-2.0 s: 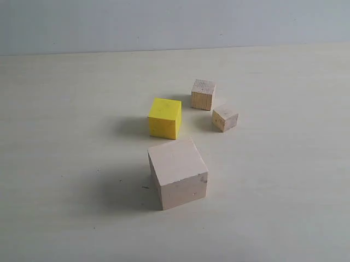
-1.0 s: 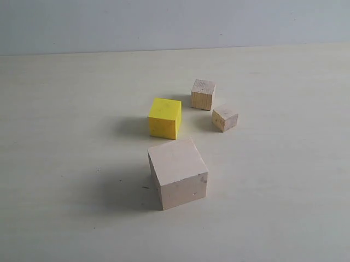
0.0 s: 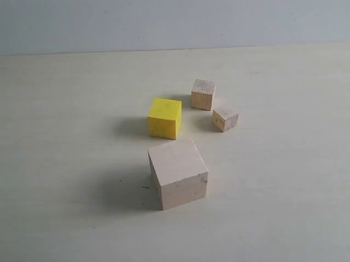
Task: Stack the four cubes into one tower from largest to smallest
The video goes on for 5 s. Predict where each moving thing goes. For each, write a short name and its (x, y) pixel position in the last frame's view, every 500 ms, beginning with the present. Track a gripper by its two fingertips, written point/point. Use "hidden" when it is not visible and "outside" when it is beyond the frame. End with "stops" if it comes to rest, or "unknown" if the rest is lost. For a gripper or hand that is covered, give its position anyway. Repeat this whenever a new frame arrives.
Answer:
robot's left gripper: outside outside outside outside outside (54, 33)/(54, 33) (91, 32)/(118, 26) (135, 91)/(170, 87) (150, 94)/(183, 94) (145, 102)/(184, 104) (146, 111)/(184, 114)
robot's right gripper: outside outside outside outside outside (349, 20)/(349, 20) (343, 31)/(343, 31) (341, 35)/(341, 35) (339, 40)/(339, 40) stops

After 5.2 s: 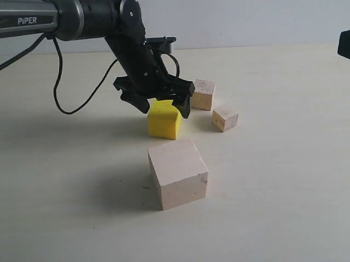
yellow cube: (165, 118) (166, 90) (168, 62) (167, 62) (162, 105) (172, 130) (175, 141) (176, 144) (175, 146) stops
robot's left gripper: (150, 113)/(188, 117) (153, 119)/(180, 123) (148, 89)/(176, 96) (161, 48)/(191, 57) (155, 97)/(175, 119) (165, 125)/(181, 149) (168, 135)/(180, 160) (170, 136)/(183, 161) (169, 139)/(181, 164) (169, 140)/(182, 164) (168, 139)/(186, 167)
robot's right gripper: (339, 40)/(339, 40) (339, 40)/(339, 40) (339, 40)/(339, 40) (330, 49)/(330, 48) (320, 57)/(321, 57) stops

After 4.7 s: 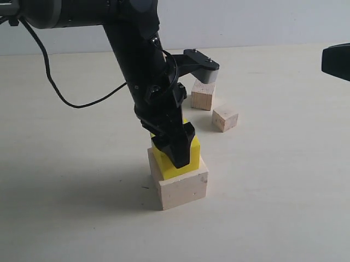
yellow cube: (175, 148) (175, 148) (175, 148) (175, 148) (175, 148) (175, 148) (175, 148) (175, 148) (171, 141) (165, 129) (159, 123)
large wooden cube: (178, 173) (178, 173) (178, 173) (178, 173) (178, 173) (178, 173) (178, 173) (178, 173) (174, 165) (168, 154) (163, 148)
robot's left gripper: (167, 138)/(184, 166) (169, 134)/(187, 164) (162, 111)/(181, 142) (133, 58)/(133, 59) (125, 59)/(126, 60) (121, 81)/(121, 81) (121, 81)/(121, 81) (120, 80)/(120, 81) (119, 80)/(119, 80) (113, 76)/(113, 77) (112, 76)/(113, 77)
robot's right gripper: (320, 57)/(321, 57) (320, 57)/(321, 57) (320, 58)/(320, 57) (292, 140)/(292, 140) (241, 175)/(241, 175) (218, 199)/(219, 199) (203, 214)/(203, 214) (195, 198)/(195, 198) (180, 196)/(180, 196) (167, 181)/(167, 181) (155, 172)/(155, 172)

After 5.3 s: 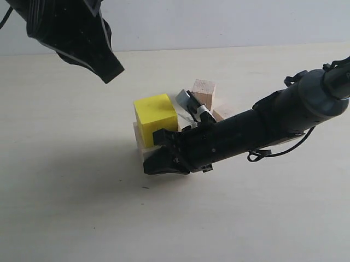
yellow cube: (156, 120) (155, 118) (153, 112) (153, 112) (153, 112) (153, 112) (153, 112) (153, 112) (152, 112) stops
large wooden cube: (160, 145) (160, 144) (157, 138) stops
robot's left gripper: (112, 76)/(112, 76) (112, 76)/(112, 76) (112, 75)/(112, 76) (111, 74)/(111, 74) (90, 153)/(90, 153) (110, 176)/(110, 177) (140, 183)/(140, 183) (147, 176)/(147, 176) (148, 162)/(148, 162) (147, 158)/(147, 158) (152, 159)/(152, 159)
robot's right gripper: (145, 170)/(145, 171) (151, 170)/(151, 170) (146, 161)/(146, 161) (152, 181)/(152, 181) (164, 173)/(164, 173) (205, 127)/(205, 127) (221, 98)/(221, 98) (231, 100)/(231, 100) stops

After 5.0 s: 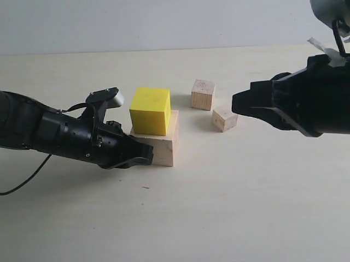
robot's left gripper: (152, 159)/(152, 159) (153, 152)/(153, 152) (114, 160)/(114, 160) (111, 157)/(112, 157) (113, 157)/(113, 156) (113, 157)/(113, 157) (118, 157)/(119, 157) (135, 157)/(135, 157) (139, 151)/(139, 151) (138, 150)/(138, 150) (130, 170)/(130, 170)
robot's right gripper: (232, 102)/(232, 102) (213, 151)/(213, 151) (176, 174)/(176, 175) (163, 160)/(164, 160) (168, 158)/(168, 158) (168, 151)/(168, 151) (163, 153)/(163, 153) (168, 158)/(168, 159) (178, 153)/(178, 153) (177, 153)/(177, 153) (197, 144)/(197, 144)

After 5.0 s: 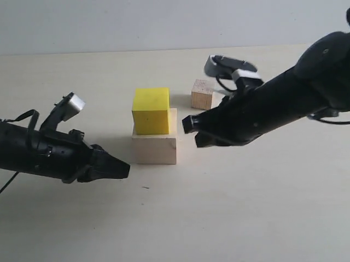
robot's left gripper: (130, 170)/(130, 170) (107, 132)/(107, 132) (103, 120)/(103, 120) (94, 99)/(94, 99) (91, 119)/(91, 119) (94, 124)/(94, 124) (96, 130)/(97, 130) (94, 142)/(94, 142) (88, 154)/(89, 154) stops
robot's right gripper: (197, 144)/(197, 144) (272, 45)/(273, 45) (249, 33)/(250, 33) (234, 40)/(234, 40) (208, 37)/(208, 37) (218, 55)/(219, 55) (217, 55)/(227, 45) (202, 76)/(215, 60) (198, 94)/(209, 78) (198, 104)/(208, 89) (197, 100)/(205, 89)

